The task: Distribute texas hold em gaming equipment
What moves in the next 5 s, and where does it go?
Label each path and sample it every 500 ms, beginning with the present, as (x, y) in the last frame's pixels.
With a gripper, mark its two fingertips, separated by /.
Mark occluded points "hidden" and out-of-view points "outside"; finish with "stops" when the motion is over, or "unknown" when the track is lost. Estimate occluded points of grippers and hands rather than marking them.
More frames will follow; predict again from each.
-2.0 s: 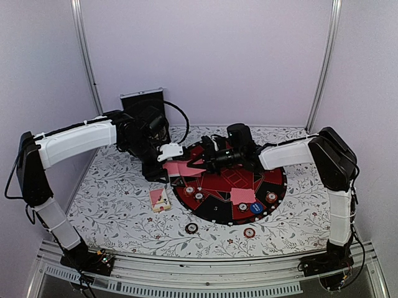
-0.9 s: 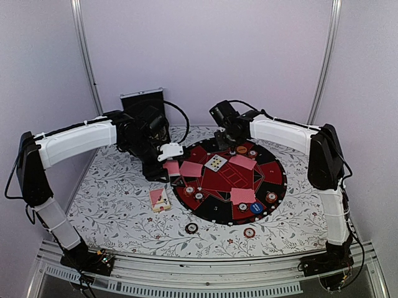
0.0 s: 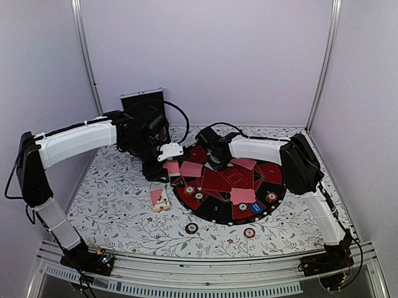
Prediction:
robot's right gripper: (222, 158)/(223, 158) (215, 166)/(221, 162) (208, 168)/(221, 161) (206, 164)/(222, 159) (204, 138)/(223, 141) (191, 147)/(201, 160) (182, 156)/(190, 170) (175, 158)/(182, 172) (162, 159)/(168, 173) (165, 163)/(169, 175) (174, 161)/(176, 167)

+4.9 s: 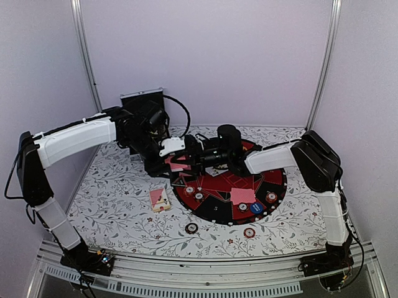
robot's right gripper: (173, 161)/(176, 168) (179, 161)/(180, 164) (181, 162)/(182, 164) (187, 158)/(189, 165) (180, 161)/(185, 171) (176, 165)/(179, 172) (185, 164)/(187, 169) (190, 161)/(191, 165) (189, 158)/(190, 162) (188, 159)/(189, 163) (187, 163)/(187, 163)

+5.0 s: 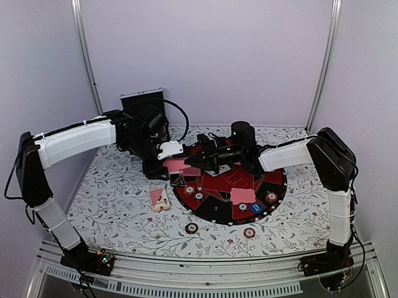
red-backed playing card: (179, 164) (211, 145) (232, 137) (226, 159) (224, 171) stops
black-suited number card: (176, 165) (172, 189) (170, 226) (169, 232) stops
robot's right gripper: (187, 162)/(187, 163) (219, 144)/(219, 145) (235, 137)/(235, 137) (228, 157)/(228, 157) (222, 172)/(222, 172) (213, 179)/(221, 174) (209, 167)/(230, 160) (219, 142)/(234, 152) (184, 160)/(194, 171) (176, 163)/(184, 175) (168, 160)/(175, 174)

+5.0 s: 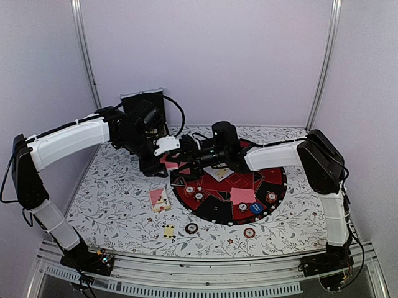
robot's right gripper: (167, 160)/(174, 174) (155, 164)/(161, 178) (158, 165)/(163, 177) (167, 162)/(169, 168) (175, 159)/(176, 162) (177, 159)/(178, 161) (182, 158)/(184, 163) (182, 159)/(183, 162) (181, 160)/(183, 166) (184, 164)/(185, 169) (184, 164)/(186, 170)

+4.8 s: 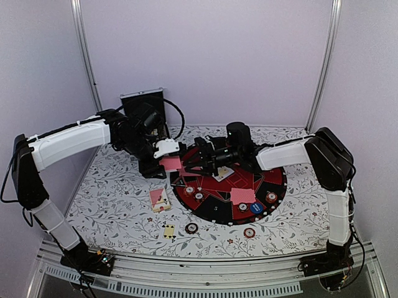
red-backed playing card: (170, 163) (170, 163) (171, 162) (173, 161) (187, 160) (210, 161) (221, 169) (224, 176) stops
robot's right gripper: (184, 164)/(186, 170) (185, 162)/(187, 169) (179, 158)/(180, 164) (177, 163)/(177, 163) (191, 161)/(192, 161) (224, 158)/(224, 158) (228, 169)/(228, 170) (233, 180)/(233, 180) (230, 174)/(237, 178) (238, 179)/(248, 183) (231, 183)/(240, 187)

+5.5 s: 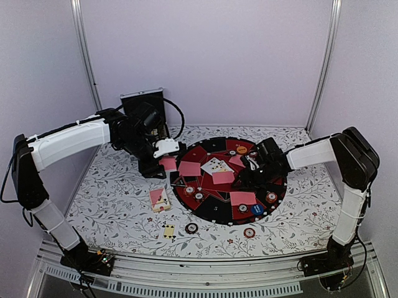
robot's right gripper: (231, 189)/(240, 192) (232, 192)/(241, 195) (198, 164)/(207, 171) (181, 170)/(187, 180) (174, 164)/(179, 177) (158, 166)/(163, 179) (158, 167)/(162, 178) (165, 166)/(168, 174) (173, 164)/(175, 169) (177, 164)/(179, 167) (177, 162)/(183, 177)

